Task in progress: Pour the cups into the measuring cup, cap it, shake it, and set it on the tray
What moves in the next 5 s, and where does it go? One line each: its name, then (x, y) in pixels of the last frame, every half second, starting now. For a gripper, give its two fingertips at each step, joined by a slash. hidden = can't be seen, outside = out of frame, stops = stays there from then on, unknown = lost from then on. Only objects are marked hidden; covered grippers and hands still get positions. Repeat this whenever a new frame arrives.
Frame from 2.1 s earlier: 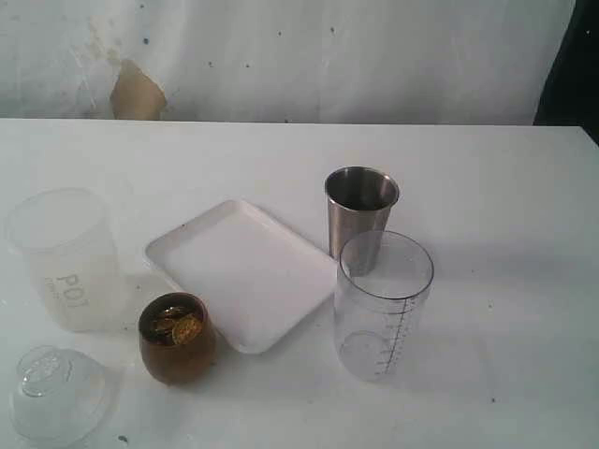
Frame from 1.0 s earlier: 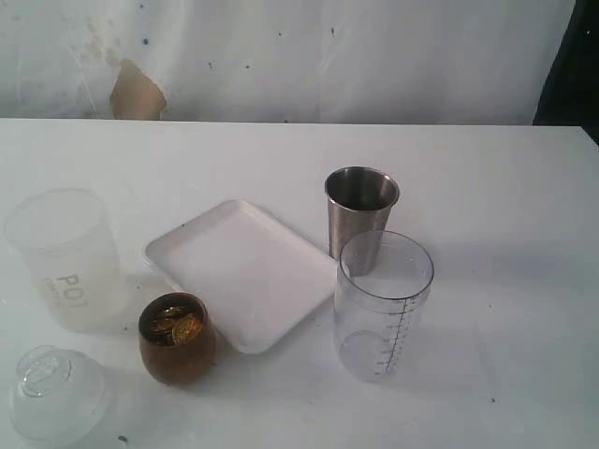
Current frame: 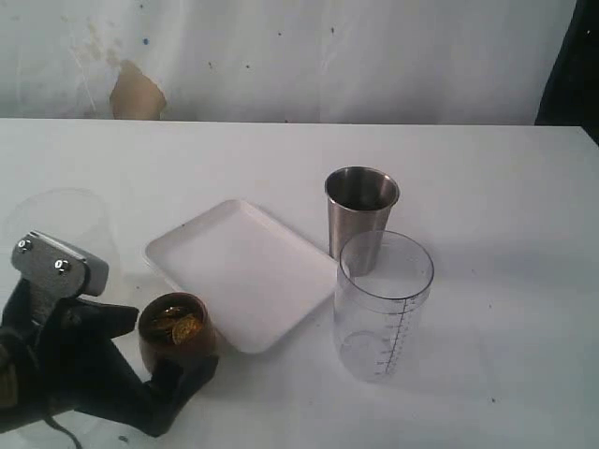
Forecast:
brown wooden cup: (177, 338) (186, 331) (186, 331) (186, 331) (183, 320) (185, 296) (222, 220) (273, 208) (313, 206) (343, 199) (347, 188)
gold coins and brown pieces: (176, 329) (185, 323) (185, 323) (185, 323) (183, 312) (187, 288) (227, 208) (279, 208) hidden hidden hidden
robot's left gripper: (141, 320)/(214, 366) (148, 320)/(221, 359) (154, 315)/(226, 348) (146, 318)/(221, 345) (166, 321)/(223, 339) (158, 299)/(218, 319) (172, 194)/(235, 241) (246, 176)/(285, 257) (318, 161)/(329, 246) (355, 163)/(339, 243) (364, 150)/(342, 229)

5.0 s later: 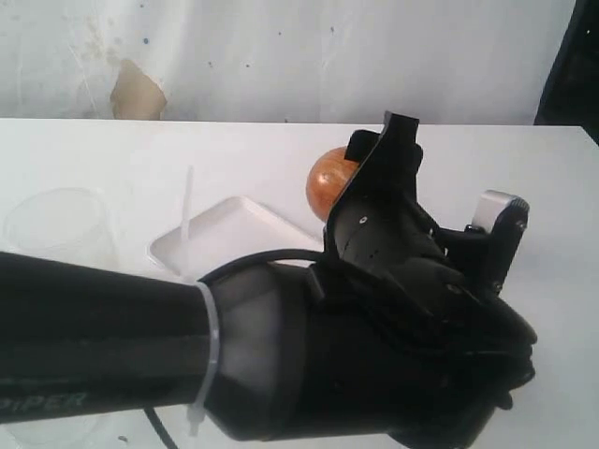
brown wooden cup: (347, 188) (347, 192) (347, 195) (347, 197) (349, 191) (351, 185) (301, 162) (173, 115) (58, 102) (38, 110) (46, 125)
robot's left gripper: (364, 150)/(342, 229) (361, 134)/(327, 215) (360, 151)/(316, 223) (387, 173)/(337, 239) (374, 190)/(315, 243) (392, 159)/(334, 215) (364, 116)/(342, 194) (145, 86)/(222, 134) (33, 110)/(103, 123) outside/(21, 105) (49, 126)/(85, 140)

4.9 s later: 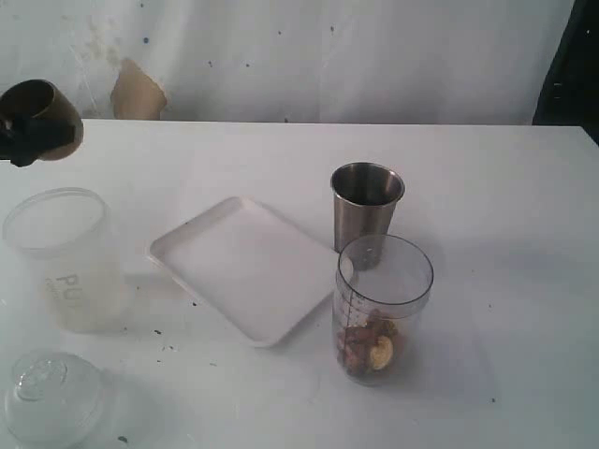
brown wooden cup: (40, 120) (68, 148) (95, 176) (113, 194) (117, 197) stops
robot's left gripper: (40, 117)/(79, 132) (66, 159)/(99, 172) (104, 185)/(133, 205) (107, 177)/(139, 203) (86, 114)/(125, 141) (89, 40)/(89, 40) (280, 139)/(288, 145) (304, 181)/(340, 218) (309, 184)/(350, 221) (325, 189)/(368, 225) (339, 190)/(383, 226)

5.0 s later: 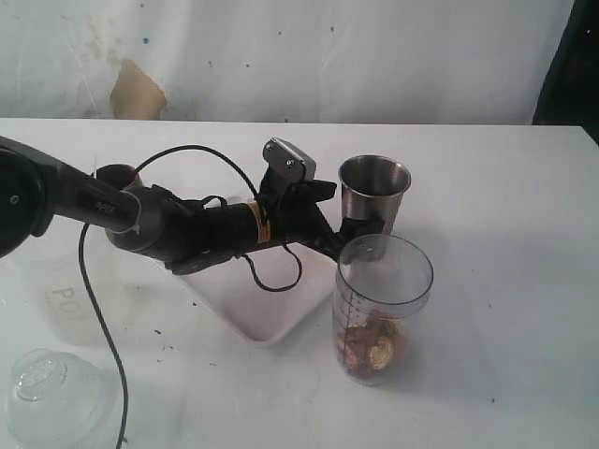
steel cup: (372, 205) (372, 205) (373, 205) (366, 200) (369, 169) (310, 166) (308, 192) (313, 203) (309, 184) (305, 171) (309, 177)
robot's left gripper: (339, 190)/(383, 226) (339, 189)/(383, 224) (358, 193)/(404, 228) (358, 196)/(394, 221) (358, 166)/(393, 199) (299, 158)/(332, 207) (292, 184)/(321, 242) (297, 204)/(314, 270) (289, 161)/(311, 232) (285, 142)/(310, 215) (276, 150)/(302, 224)

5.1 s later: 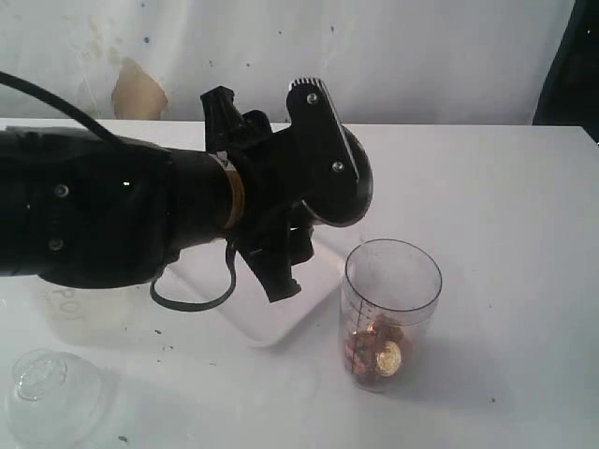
steel cup: (311, 180) (324, 186) (326, 178) (329, 196) (332, 191) (335, 185) (336, 181) (337, 177) (325, 153) (304, 115) (308, 121)
robot's left gripper: (282, 153)/(307, 228) (294, 151)/(313, 230) (296, 140)/(312, 219) (305, 154)/(314, 230) (311, 147)/(316, 224) (319, 137)/(319, 215) (322, 130)/(319, 207) (323, 128)/(320, 206) (312, 135)/(341, 208) (281, 114)/(331, 157) (294, 124)/(344, 142)

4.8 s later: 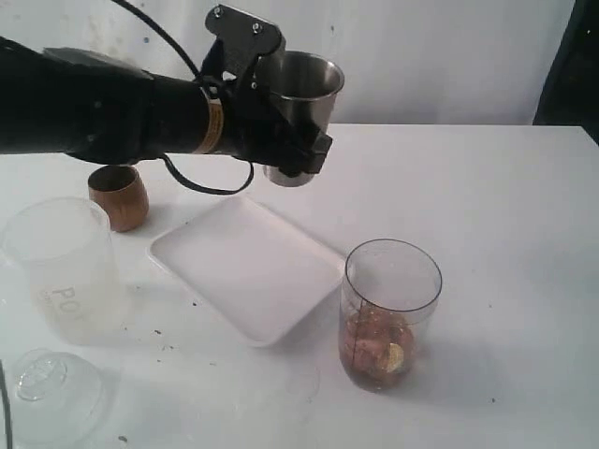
steel cup: (299, 116) (321, 129) (328, 154) (327, 166) stops
robot's left gripper: (280, 117)/(330, 145) (306, 132)/(352, 144) (316, 154)/(357, 170) (316, 166)/(357, 181) (305, 151)/(360, 165) (285, 136)/(345, 151) (192, 59)/(192, 59) (64, 223)/(64, 224) outside/(60, 383) (1, 327)/(69, 358) (20, 351)/(81, 376)

